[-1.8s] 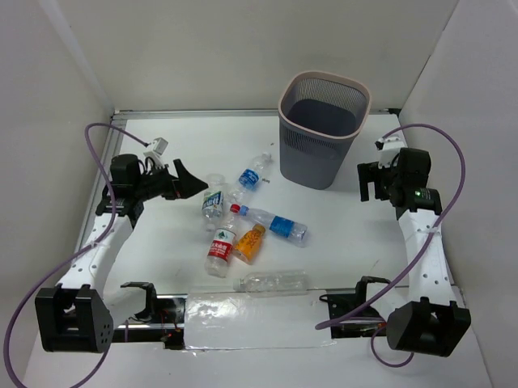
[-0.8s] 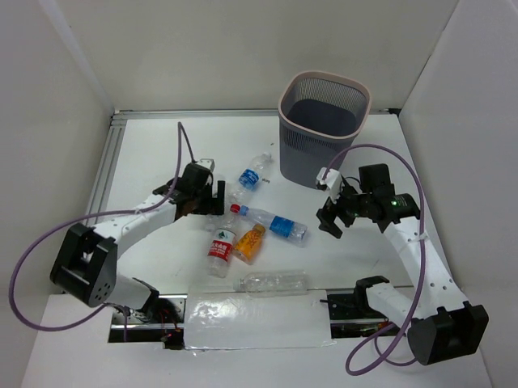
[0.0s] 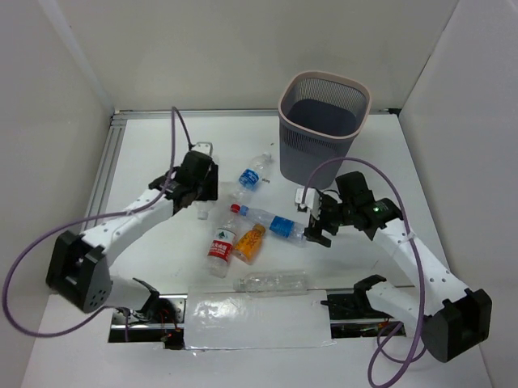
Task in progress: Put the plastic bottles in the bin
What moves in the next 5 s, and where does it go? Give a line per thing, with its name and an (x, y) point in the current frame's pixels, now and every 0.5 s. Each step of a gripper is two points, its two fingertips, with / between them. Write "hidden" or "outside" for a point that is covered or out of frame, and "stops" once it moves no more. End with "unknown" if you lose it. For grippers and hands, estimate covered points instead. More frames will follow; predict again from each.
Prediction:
clear bottle with green and blue label: (207, 187) (265, 115) (304, 80) (316, 81) (319, 89) (321, 141) (321, 143) (321, 143) hidden hidden hidden
blue-label bottle with blue cap: (276, 225) (276, 225) (276, 225) (276, 225) (276, 225) (276, 225) (276, 225) (273, 223) (270, 189) (281, 110) (305, 103)
red-label bottle with red cap: (223, 242) (223, 242) (223, 242) (223, 242) (223, 242) (223, 242) (223, 242) (223, 242) (212, 253) (206, 258) (204, 258)
robot's left gripper: (198, 189)/(215, 190) (248, 96)/(265, 100) (301, 88)/(317, 90) (305, 91)/(321, 92) (313, 73)/(328, 71) (304, 82)/(326, 78) (259, 103)/(286, 109) (201, 208)/(228, 213) (204, 227)/(229, 231) (198, 238)/(225, 240) (191, 247)/(218, 248)
robot's right gripper: (306, 239)/(310, 212) (294, 238)/(298, 211) (297, 237)/(302, 211) (298, 240)/(304, 214) (300, 241)/(307, 215) (301, 240)/(308, 214) (295, 239)/(301, 212) (289, 243)/(293, 218) (286, 212)/(288, 203) (275, 153)/(280, 142) (319, 98)/(338, 88)

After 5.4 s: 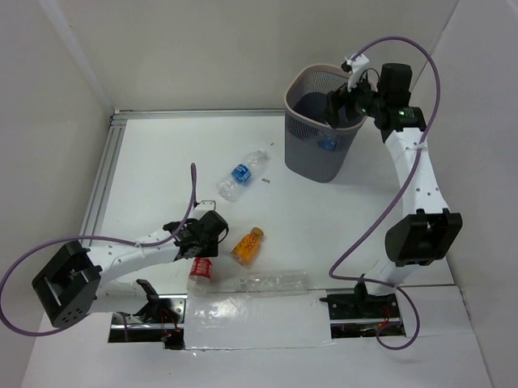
red-label bottle with red cap: (202, 259) (256, 167) (298, 97) (307, 75) (309, 74) (311, 74) (309, 79) (304, 87) (303, 93) (308, 118) (310, 132)
grey mesh bin with pink rim: (327, 123) (327, 123) (330, 119) (333, 115) (333, 115) (333, 115) (333, 115) (331, 116) (329, 121) stops
robot's left gripper: (200, 249)/(213, 249) (252, 156)/(268, 159) (301, 79)/(314, 78) (307, 64)/(311, 56) (304, 62)/(307, 53) (300, 61)/(308, 54) (300, 62)/(309, 54) (295, 75)/(307, 69) (294, 77)/(306, 72) (288, 73)/(312, 68) (240, 75)/(269, 77)
robot's right gripper: (319, 113)/(340, 95) (307, 170)/(307, 168) (310, 212)/(310, 211) (313, 222)/(313, 221) (313, 223)/(314, 222) (314, 225)/(314, 224) (314, 225)/(314, 224) (314, 225)/(314, 224) (314, 225)/(314, 223) (311, 233)/(315, 215) (293, 255)/(290, 233)

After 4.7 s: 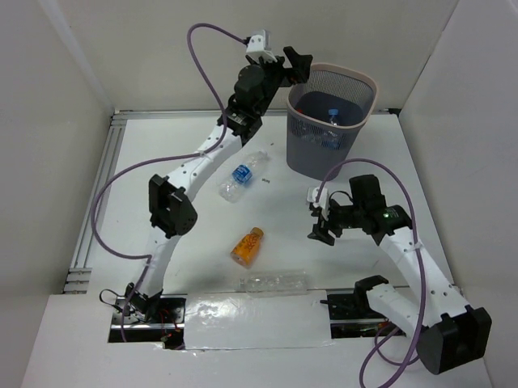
clear unlabelled bottle: (273, 282) (273, 282) (273, 282) (271, 276) (275, 222) (278, 168) (301, 80) (315, 120) (311, 119) (309, 116) (309, 116)
small orange bottle: (247, 247) (247, 247) (247, 247) (247, 247) (247, 247) (247, 247) (248, 247) (248, 247) (248, 247) (269, 198) (297, 134)
robot's left gripper: (284, 57)/(310, 55) (199, 144)/(226, 147) (190, 216)/(215, 218) (186, 227)/(211, 227) (195, 226)/(220, 227) (211, 223)/(232, 229) (229, 233)/(250, 244) (235, 230)/(257, 242) (241, 238)/(258, 248) (256, 222)/(269, 231) (280, 89)/(295, 97)
robot's right gripper: (307, 236)/(311, 215) (284, 272)/(277, 250) (277, 284)/(270, 263) (270, 287)/(266, 268) (283, 281)/(276, 262) (279, 191)/(285, 172) (286, 75)/(303, 60) (324, 85)/(352, 72) (327, 102)/(350, 88) (350, 117)/(370, 108) (367, 135)/(367, 135)

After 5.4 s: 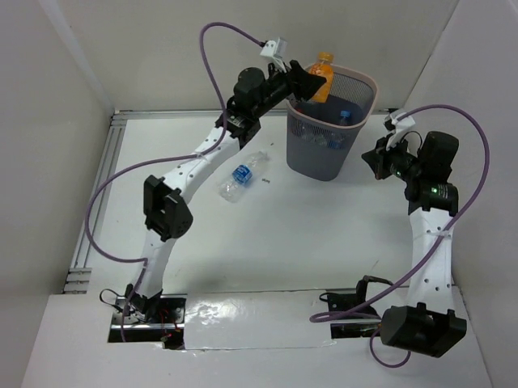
small orange bottle: (321, 79) (327, 122) (327, 137) (326, 137) (326, 137) (326, 137) (326, 137) (326, 137) (325, 138) (328, 124) (329, 119)
blue-label bottle with white cap: (242, 175) (242, 175) (242, 175) (242, 175) (240, 174) (237, 171) (225, 148) (280, 67) (322, 102) (326, 128) (325, 134)
robot's left gripper: (313, 75)/(325, 78) (310, 80)/(332, 84) (255, 92)/(282, 101) (161, 196)/(188, 190) (154, 217)/(180, 208) (155, 220)/(181, 211) (154, 216)/(178, 208) (177, 204)/(201, 202) (199, 197)/(223, 198) (207, 189)/(230, 192) (218, 182)/(241, 186)
robot's right gripper: (364, 154)/(364, 154) (348, 172)/(364, 157) (289, 194)/(290, 165) (259, 194)/(253, 168) (244, 179)/(236, 156) (239, 184)/(230, 168) (225, 172)/(221, 156) (268, 67)/(278, 47) (319, 87)/(336, 71) (339, 57)/(364, 40) (361, 130)/(392, 126)

